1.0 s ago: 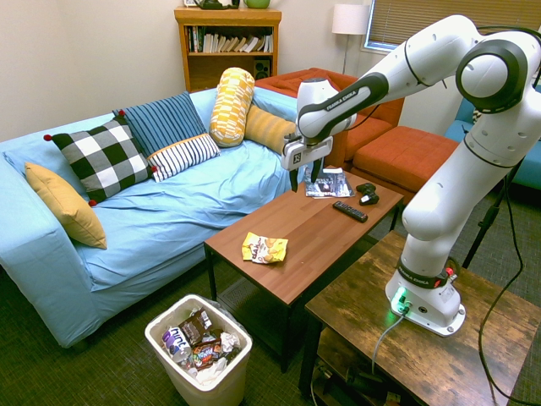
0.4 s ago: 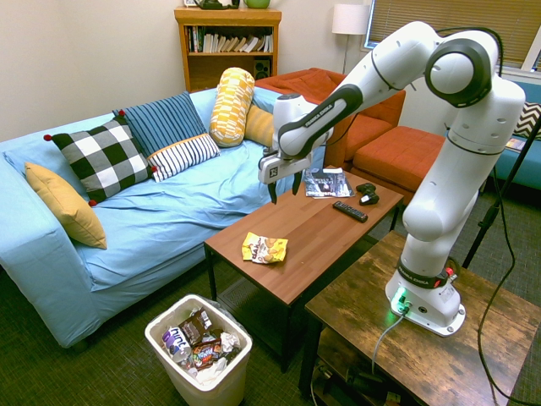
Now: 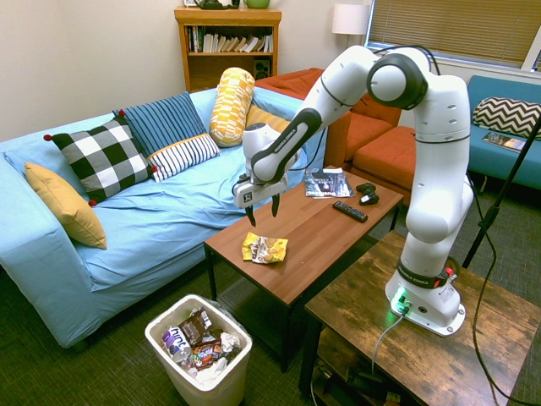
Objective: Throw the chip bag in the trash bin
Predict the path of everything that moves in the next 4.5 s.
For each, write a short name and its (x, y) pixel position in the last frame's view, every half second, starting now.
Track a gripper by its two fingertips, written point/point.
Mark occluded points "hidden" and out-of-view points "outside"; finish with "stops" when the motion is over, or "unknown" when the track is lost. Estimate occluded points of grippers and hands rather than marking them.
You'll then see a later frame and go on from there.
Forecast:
yellow chip bag: (265, 249) (264, 249) (263, 249) (262, 248) (262, 248) (261, 235) (236, 230) (218, 251) (205, 280) (196, 299)
robot gripper: (254, 227)/(275, 217) (249, 247)/(269, 238) (248, 253)/(266, 244) (252, 253)/(266, 246) (255, 251)/(263, 247) (256, 238)/(260, 236) (231, 237)/(235, 235) (212, 259)/(217, 255) (197, 288)/(205, 282) (188, 308)/(196, 300)

